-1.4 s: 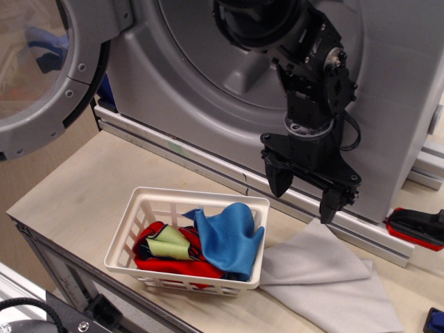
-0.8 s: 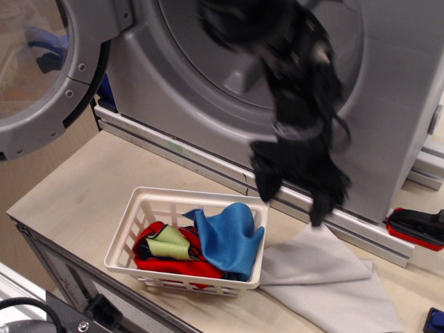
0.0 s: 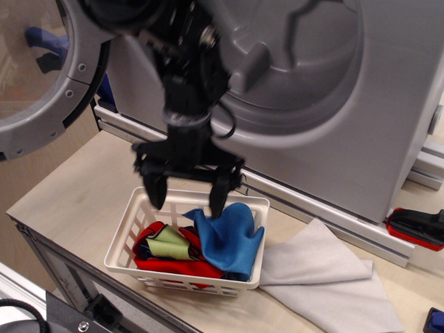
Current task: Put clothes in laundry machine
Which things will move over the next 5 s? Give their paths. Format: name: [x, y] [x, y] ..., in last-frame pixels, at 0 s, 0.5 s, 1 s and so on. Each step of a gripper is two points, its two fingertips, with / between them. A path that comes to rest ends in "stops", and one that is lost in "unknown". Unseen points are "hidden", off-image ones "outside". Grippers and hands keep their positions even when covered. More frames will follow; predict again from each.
blue cloth: [228, 240] [228, 242] [228, 244] [229, 245] [239, 228] [251, 176] [263, 112] [281, 61] [305, 59] [310, 64] [303, 66]
red garment with black logo: [175, 257] [174, 259] [173, 262] [178, 256] [185, 228] [197, 189] [211, 139] [233, 100] [258, 101] [263, 102] [262, 125]
light green cloth: [169, 244] [170, 249] [171, 255] [181, 247] [188, 214] [195, 160] [203, 100] [224, 58] [261, 58] [267, 68] [255, 96]
white plastic basket: [189, 241] [189, 241] [189, 241] [190, 240] [195, 228] stops
black robot gripper: [157, 208]/[216, 216] [160, 230]/[217, 237] [162, 253]/[218, 257] [188, 244]/[211, 250] [202, 212]/[216, 218] [208, 153]/[226, 161] [212, 88]/[234, 96] [233, 43]/[252, 51] [268, 46]/[287, 51] [271, 58]/[294, 62] [247, 79]/[287, 86]

